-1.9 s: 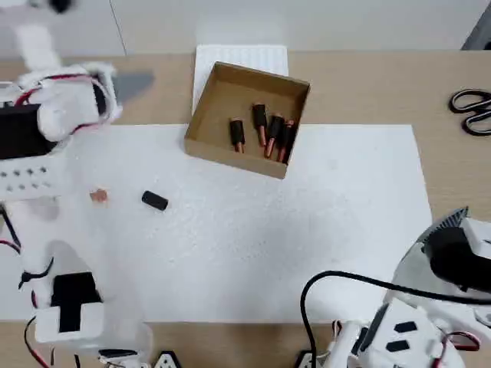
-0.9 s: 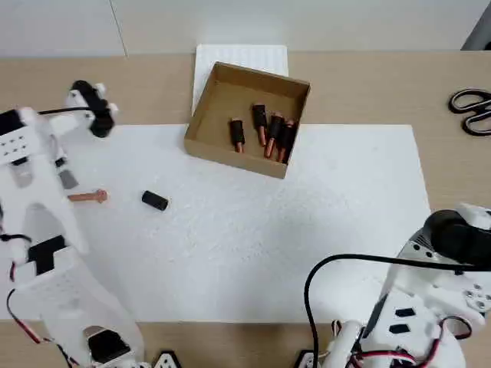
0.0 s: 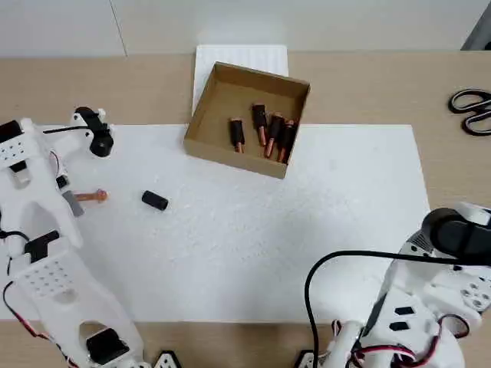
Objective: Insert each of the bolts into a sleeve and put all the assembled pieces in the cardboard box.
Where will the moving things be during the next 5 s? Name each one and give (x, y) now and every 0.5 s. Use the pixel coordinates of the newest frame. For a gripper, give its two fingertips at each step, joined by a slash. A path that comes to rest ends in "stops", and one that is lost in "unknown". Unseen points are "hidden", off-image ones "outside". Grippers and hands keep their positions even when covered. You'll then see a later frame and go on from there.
copper bolt: (81, 197) (81, 199) (81, 200) hidden hidden hidden (25, 115) (24, 123) (31, 136) hidden (8, 161)
left gripper: (81, 215)/(71, 189) (87, 226)/(77, 194) (95, 223)/(82, 194) (92, 205)/(82, 182) (88, 186)/(81, 169) (84, 168)/(81, 157) (33, 130)/(37, 121) (10, 125)/(13, 115) (25, 135)/(25, 126) (41, 126)/(35, 120) (9, 152)/(10, 145)
right gripper: (445, 222)/(455, 228) (436, 235)/(447, 241) (418, 261)/(430, 266) (418, 260)/(429, 265) (418, 259)/(429, 264) (417, 258)/(429, 263) (417, 258)/(429, 264) (417, 258)/(429, 264) (418, 256)/(430, 262) (420, 251)/(432, 256) (333, 191)/(353, 190)

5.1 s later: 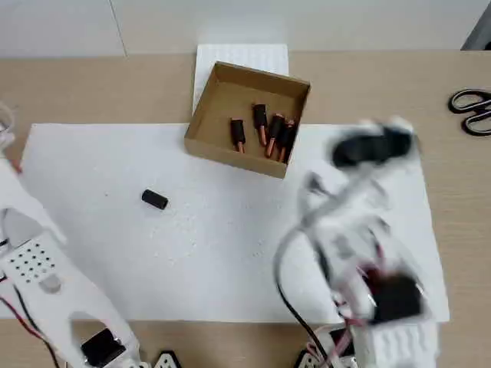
copper bolt: (8, 161) (2, 201) (3, 199) (3, 199) (3, 199) hidden hidden (199, 41) (212, 50) (248, 94) (278, 130)
black sleeve: (155, 199) (155, 199) (155, 199) hidden hidden hidden hidden (330, 58) (331, 152) (312, 166) (298, 176)
left gripper: (0, 159)/(4, 151) outside outside outside outside outside (76, 83)/(64, 80) (200, 34)/(184, 39) (214, 45)/(198, 49) (254, 93)/(239, 93) (286, 133)/(272, 129)
right gripper: (311, 176)/(334, 173) (207, 165)/(223, 150) (148, 200)/(164, 176) (147, 211)/(161, 190) (158, 195)/(167, 182) (194, 140)/(206, 129) (242, 83)/(259, 75) (316, 55)/(345, 50) (317, 150)/(342, 146) (301, 161)/(322, 156) (288, 170)/(305, 163)

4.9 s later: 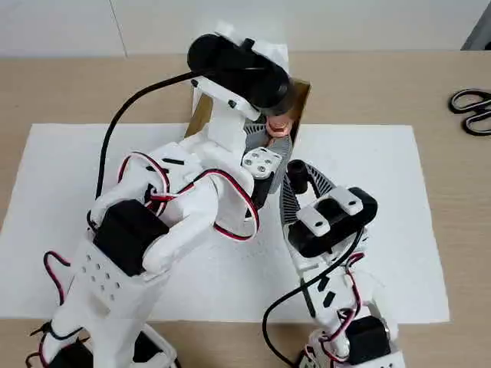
copper bolt: (277, 130) (281, 132) (286, 135) (290, 137) (291, 136) (293, 136) (293, 137) (293, 137) (293, 137) (291, 144) (294, 148)
black sleeve: (298, 176) (298, 177) (299, 177) (300, 175) (302, 167) stops
left gripper: (285, 132)/(272, 129) (290, 135)/(276, 132) (294, 138)/(280, 135) (298, 141)/(283, 138) (300, 140)/(285, 138) (303, 141)/(288, 139) (303, 142)/(288, 139) (303, 143)/(288, 140) (303, 143)/(288, 140) (301, 149)/(285, 146) (324, 157)/(276, 135)
right gripper: (288, 170)/(305, 163) (288, 170)/(305, 163) (288, 170)/(305, 163) (289, 168)/(306, 160) (292, 159)/(309, 152) stops

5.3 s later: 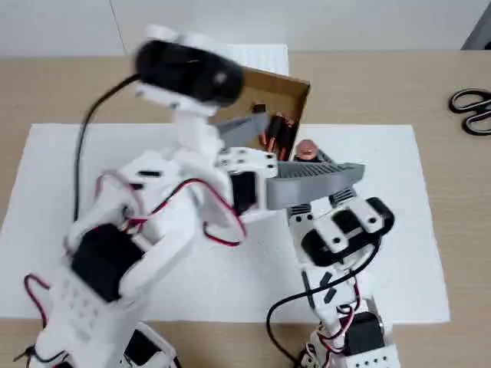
copper bolt: (305, 154) (307, 94) hidden (254, 134) stops
black sleeve: (306, 163) (306, 105) hidden hidden hidden (255, 127) stops
cardboard box: (248, 120) (248, 120) (248, 120) (248, 120) (255, 121) (259, 121) stops
assembled bolt and sleeve: (260, 123) (260, 123) hidden hidden hidden hidden (276, 122) stops
assembled bolt and sleeve: (274, 134) (274, 134) hidden hidden hidden (283, 139) stops
left gripper: (364, 168)/(268, 117) (196, 152)/(166, 153) (184, 202)/(169, 202) (184, 203)/(169, 203) (184, 207)/(169, 207) (183, 211)/(169, 211) (182, 225)/(169, 225) (181, 241)/(168, 241) stops
right gripper: (297, 157)/(317, 149) (295, 103)/(318, 97) (249, 120)/(264, 118) (246, 129)/(262, 127) (246, 116)/(271, 113) (269, 159)/(296, 155) (302, 244)/(321, 241) (297, 254)/(311, 253) (292, 242)/(305, 240) stops

